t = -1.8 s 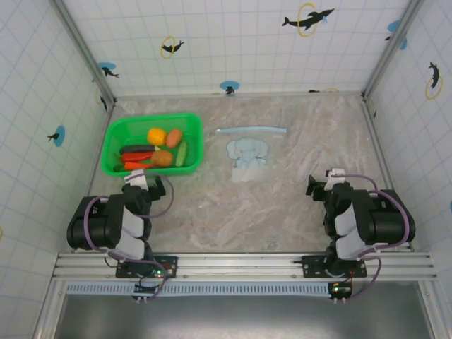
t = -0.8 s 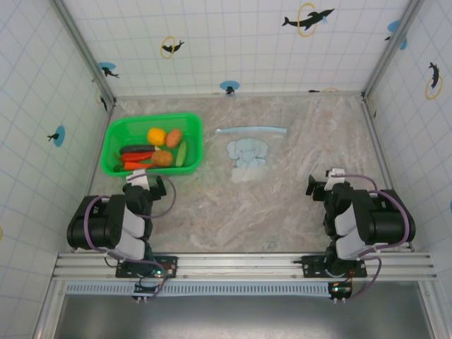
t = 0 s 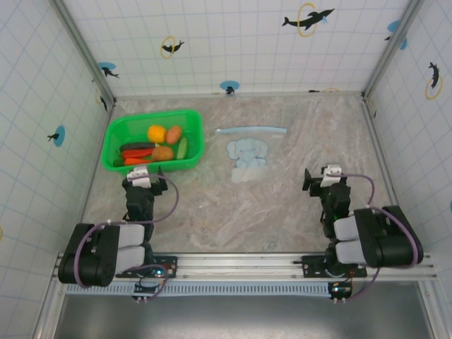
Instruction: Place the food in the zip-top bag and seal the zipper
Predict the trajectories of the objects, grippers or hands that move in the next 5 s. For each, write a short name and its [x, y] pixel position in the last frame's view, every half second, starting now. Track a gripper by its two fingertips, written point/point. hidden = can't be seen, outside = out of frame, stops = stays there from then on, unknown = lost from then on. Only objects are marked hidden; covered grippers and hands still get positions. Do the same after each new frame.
clear zip-top bag with elephant print: [250, 155] [250, 155] [250, 155] [249, 155] [249, 155] [246, 159] [242, 165] [237, 172] [234, 179] [230, 185] [228, 186]
robot's left gripper: [134, 171]/[159, 168] [141, 175]/[165, 174] [147, 142]/[174, 142] [159, 166]/[183, 161] [159, 173]/[183, 169] [163, 174]/[186, 170] [164, 178]/[187, 174] [165, 180]/[187, 176] [170, 182]/[190, 179] [199, 173]/[215, 164] [235, 174]/[252, 166]
robot's right gripper: [307, 169]/[332, 169] [291, 172]/[317, 166] [257, 144]/[285, 136] [260, 151]/[285, 148] [266, 160]/[285, 157] [259, 181]/[277, 181] [256, 168]/[279, 169] [253, 149]/[268, 148] [256, 176]/[259, 177] [248, 183]/[248, 183] [245, 190]/[245, 190]

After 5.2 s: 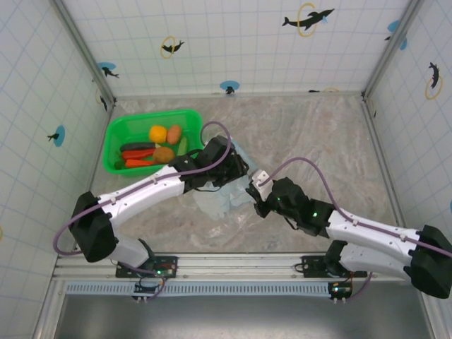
clear zip-top bag with elephant print: [227, 186] [228, 189] [230, 189] [235, 183] [235, 186] [234, 184] [236, 181] [237, 182] [236, 181] [227, 187] [213, 196]
robot's left gripper: [234, 174]/[248, 167] [237, 177]/[239, 176] [239, 177]/[239, 177] [243, 174]/[244, 174] [242, 183]/[243, 183] [239, 181]/[244, 181] [236, 182]/[242, 181] [237, 180]/[240, 180] [239, 178]/[243, 178] [235, 185]/[235, 185] [211, 197]/[211, 197]
robot's right gripper: [247, 190]/[247, 190] [249, 194]/[250, 193] [241, 202]/[253, 189] [261, 174]/[274, 167] [259, 177]/[259, 177] [255, 174]/[255, 174] [259, 172]/[259, 172] [259, 174]/[259, 174] [258, 174]/[258, 174] [251, 177]/[261, 176] [230, 152]/[247, 149]

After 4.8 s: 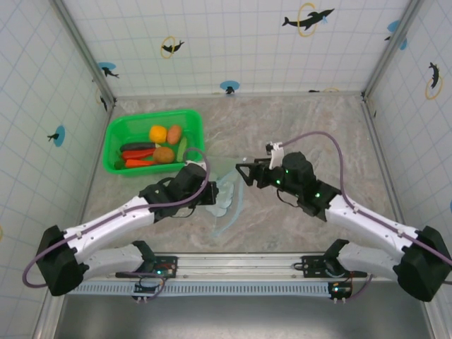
green plastic tray: [154, 141] [154, 141] [155, 142] [194, 147] [229, 147] [261, 145] [269, 147] [285, 151] [295, 153] [296, 164] [297, 174]
clear zip-top bag with elephant print: [218, 194] [205, 201] [201, 203] [212, 201] [209, 189] [201, 175] [185, 161] [190, 166] [201, 175] [204, 177] [207, 176]
yellow bell pepper: [158, 134] [158, 134] [159, 134] [192, 139] [227, 139] [259, 136] [268, 138] [282, 143] [290, 145] [289, 154] [287, 162]
smooth orange oval potato: [174, 134] [174, 134] [175, 134] [209, 139] [246, 140] [281, 139] [292, 141] [302, 145] [307, 147] [308, 155] [308, 164]
rough brown potato: [163, 155] [163, 155] [165, 155] [201, 161] [236, 161] [267, 159] [275, 161] [291, 166] [300, 168] [302, 178] [304, 188]
light green cucumber: [182, 150] [182, 150] [183, 150] [219, 155] [255, 156] [290, 156] [301, 158] [317, 161] [326, 162] [327, 171] [328, 180]
thick dark purple eggplant: [139, 146] [139, 146] [140, 147] [176, 153] [209, 151] [240, 148] [248, 148] [262, 153] [270, 156] [270, 166] [270, 175]
red chili pepper: [137, 154] [137, 154] [138, 155] [175, 160] [208, 159] [240, 155] [248, 157] [263, 162] [272, 165] [272, 175] [273, 185]
orange carrot: [136, 163] [136, 163] [138, 164] [176, 171] [210, 169] [240, 166] [248, 167] [263, 172] [273, 175] [274, 186] [275, 197]
thin dark eggplant: [164, 164] [164, 164] [166, 164] [203, 171] [238, 171] [270, 168] [278, 171] [295, 176] [305, 178] [308, 189] [311, 199]
robot's left gripper: [217, 191]/[218, 190] [204, 199]/[204, 199] [199, 202]/[200, 202] [199, 198]/[199, 198] [195, 190]/[196, 190] [173, 166]/[173, 166] [158, 153]/[158, 153] [182, 161]/[182, 161] [203, 173]/[203, 173] [207, 170]/[207, 170] [210, 171]/[210, 171]
robot's right gripper: [238, 166]/[255, 162] [209, 142]/[227, 140] [192, 145]/[209, 144] [233, 152]/[251, 151] [304, 153]/[325, 158] [291, 135]/[297, 136] [301, 163]/[301, 163] [333, 167]/[335, 168] [296, 164]/[297, 164] [286, 189]/[286, 189] [278, 170]/[303, 170]

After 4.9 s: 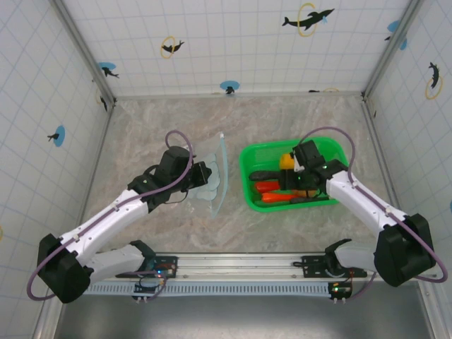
clear zip-top bag with elephant print: [206, 176] [211, 177] [215, 177] [220, 178] [226, 172] [232, 168] [233, 168] [231, 169] [234, 166] [235, 158] [232, 155]
yellow bell pepper: [288, 162] [282, 158] [276, 153] [270, 149] [254, 156] [242, 164] [238, 172] [218, 186] [214, 190] [219, 187] [218, 184]
robot's left gripper: [210, 171]/[210, 171] [209, 172]/[209, 172] [210, 173]/[211, 173] [225, 174]/[225, 174] [232, 165]/[232, 164] [229, 159]/[229, 159] [229, 155]/[229, 155] [229, 153]/[229, 153] [222, 149]/[223, 149] [220, 149]/[220, 149] [218, 148]/[218, 148]
robot's right gripper: [280, 182]/[299, 182] [279, 162]/[303, 165] [282, 160]/[295, 162] [268, 151]/[280, 150] [241, 162]/[250, 160] [241, 166]/[250, 163] [237, 174]/[248, 170] [223, 172]/[239, 167] [224, 161]/[241, 159] [220, 153]/[238, 149] [234, 140]/[239, 139]

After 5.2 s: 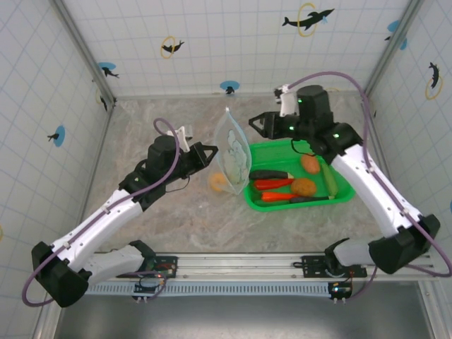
smooth orange oval potato: [310, 163] [310, 163] [309, 163] [307, 159] [303, 152] [294, 144] [271, 140] [245, 150] [235, 160] [226, 184] [227, 188]
robot's right gripper: [249, 123]/[259, 122] [286, 154]/[312, 156] [298, 164]/[321, 167] [300, 162]/[313, 162] [295, 153]/[308, 154] [289, 148]/[302, 149] [265, 141]/[276, 140] [234, 157]/[242, 154] [230, 162]/[244, 160] [230, 164]/[246, 161] [263, 140]/[280, 141]

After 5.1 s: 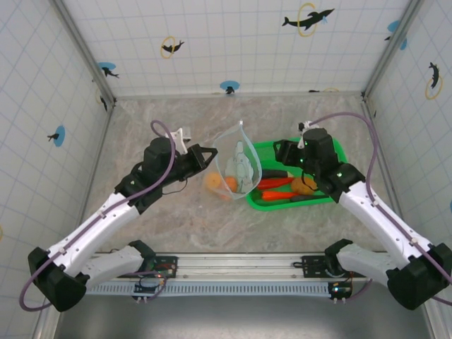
clear zip-top bag with elephant print: [232, 164] [231, 165] [231, 165] [230, 165] [229, 165] [229, 167] [230, 169] [229, 172] stops
smooth orange oval potato: [228, 188] [225, 189] [225, 190] [225, 190] [225, 190] [226, 190] [225, 191] [221, 192] stops
rough brown potato: [303, 186] [303, 186] [301, 181] [295, 167] [280, 156] [240, 154] [231, 167] [224, 171] stops
robot's right gripper: [274, 144]/[292, 147] [290, 173]/[316, 178] [293, 180]/[315, 184] [294, 171]/[314, 175] [272, 148]/[292, 148] [228, 162]/[247, 145] [222, 160]/[241, 142] [219, 161]/[241, 140] [247, 140]/[271, 129] [290, 152]/[315, 153] [308, 170]/[332, 175]

